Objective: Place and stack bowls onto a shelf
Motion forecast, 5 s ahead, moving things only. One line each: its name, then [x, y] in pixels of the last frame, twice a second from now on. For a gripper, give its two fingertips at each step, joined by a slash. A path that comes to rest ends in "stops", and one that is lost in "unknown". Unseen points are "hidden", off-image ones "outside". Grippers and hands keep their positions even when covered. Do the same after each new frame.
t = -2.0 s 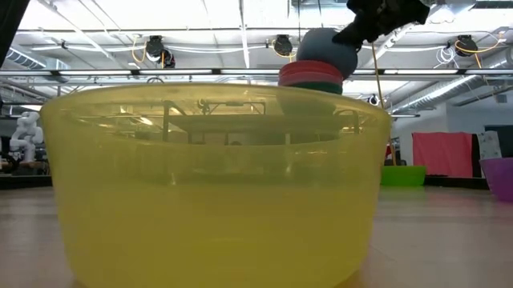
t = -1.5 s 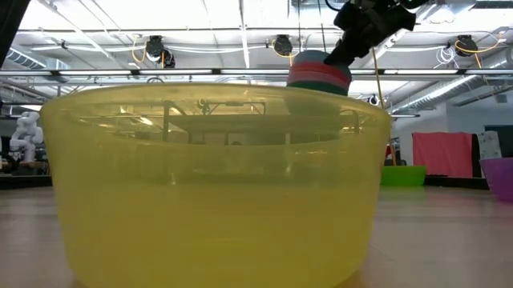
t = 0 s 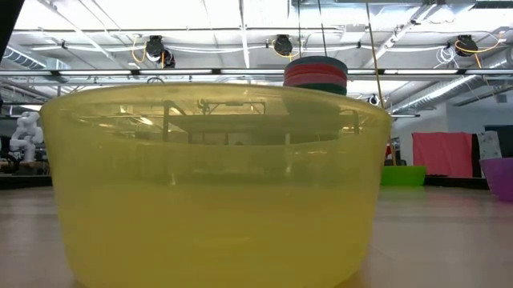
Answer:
translucent yellow bowl: [215, 186] [215, 186] [215, 186] [215, 186] [215, 186] [215, 186] [214, 186] [214, 186] [217, 186] [269, 128] [297, 83]
robot's left gripper: outside outside outside [191, 57]/[193, 36] [179, 99]/[184, 83] [200, 133]/[206, 117] [172, 153]/[176, 142] [171, 147]/[176, 134] [161, 184]/[165, 173] [192, 176]/[193, 174] [282, 101]/[283, 100]

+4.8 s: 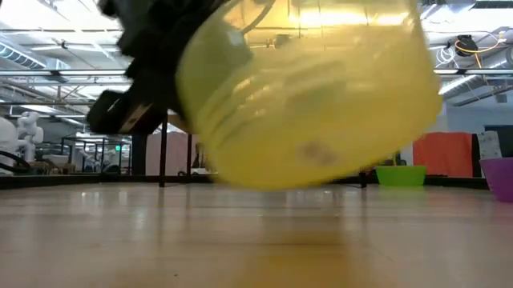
translucent yellow bowl: [308, 85] [281, 81] [254, 76] [228, 79] [224, 106] stops
robot's left gripper: [234, 151]/[235, 150] [284, 41]/[284, 41] [224, 45]/[224, 45] [213, 77]/[214, 77] [211, 107]/[211, 107] [212, 105]/[216, 105] [218, 65]/[222, 62] outside outside [392, 8]/[395, 1] [379, 27]/[382, 20]

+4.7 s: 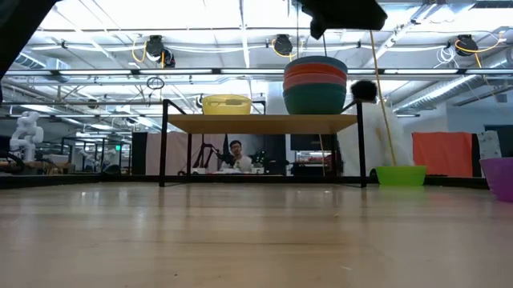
robot's left gripper: [382, 23]/[385, 16] [379, 26]/[383, 19] [377, 27]/[381, 19] [368, 38]/[372, 30] [367, 40]/[371, 32] [358, 48]/[362, 41] stops
robot's right gripper: outside outside [474, 22]/[472, 35] [479, 49]/[477, 62] [472, 64]/[468, 76] [485, 98]/[474, 107] [492, 135]/[478, 140] [502, 153]/[486, 156] [507, 152]/[491, 155] [494, 142]/[477, 146] [507, 161]/[488, 164]

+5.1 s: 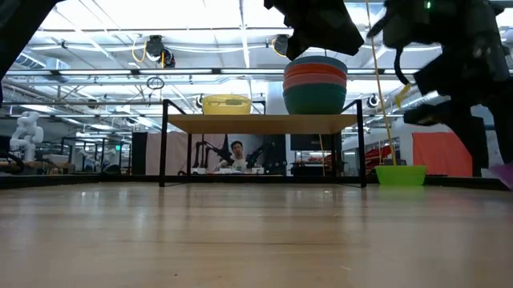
translucent purple bowl: [511, 177] [511, 178] [509, 179] [507, 175] [444, 121] [341, 35] [274, 45] [262, 27] stops
robot's left gripper: [356, 50]/[360, 43] [356, 50]/[360, 43] [356, 50]/[360, 43] [352, 54]/[357, 46] [306, 12]/[311, 3] outside outside outside [241, 0]/outside [239, 8]/[246, 5] [236, 9]/[242, 7]
robot's right gripper: [504, 158]/[483, 161] [511, 146]/[486, 150] [507, 168]/[482, 171] [485, 177]/[483, 178] [428, 118]/[428, 118] [326, 38]/[326, 38] [278, 40]/[278, 40] [271, 26]/[271, 26] [269, 23]/[269, 23] [270, 14]/[270, 14] [268, 13]/[268, 13]

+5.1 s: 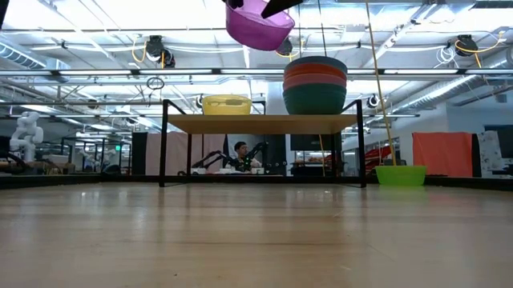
translucent purple bowl: [260, 24] [256, 25] [252, 26] [249, 26] [240, 40] [228, 57] [226, 69] [226, 84] [227, 101] stops
robot's left gripper: [236, 9]/[241, 8] [235, 22]/[239, 21] [237, 28]/[237, 28] [237, 28]/[237, 27] [234, 32]/[235, 32] [217, 55]/[217, 55] [211, 71]/[211, 71] [215, 93]/[215, 93] [217, 106]/[220, 105] [214, 93]/[218, 91] [209, 46]/[212, 43]
robot's right gripper: [267, 13]/[267, 13] [263, 6]/[263, 6] [262, 5]/[262, 5] [261, 3]/[261, 3] outside outside outside outside outside outside outside

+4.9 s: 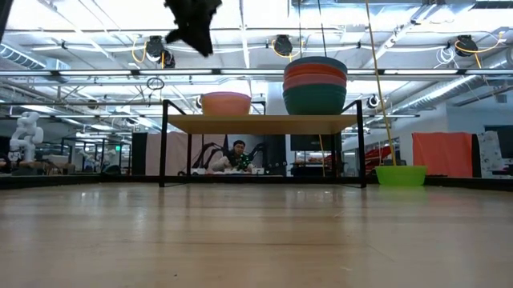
translucent orange bowl: hidden hidden hidden hidden hidden hidden hidden hidden hidden [382, 120] [342, 101]
robot's left gripper: [209, 57]/[213, 55] [205, 27]/[208, 23] [200, 25]/[203, 21] [201, 23]/[204, 18] [201, 23]/[205, 18] [201, 23]/[205, 18] [201, 23]/[205, 18] [201, 23]/[205, 18] [207, 12]/[209, 6] [240, 8]/[240, 2] [262, 1]/outside
robot's right gripper: outside [445, 5]/[431, 18] outside outside outside outside outside outside [502, 175]/[502, 175] [359, 115]/[359, 115] [345, 111]/[345, 111]

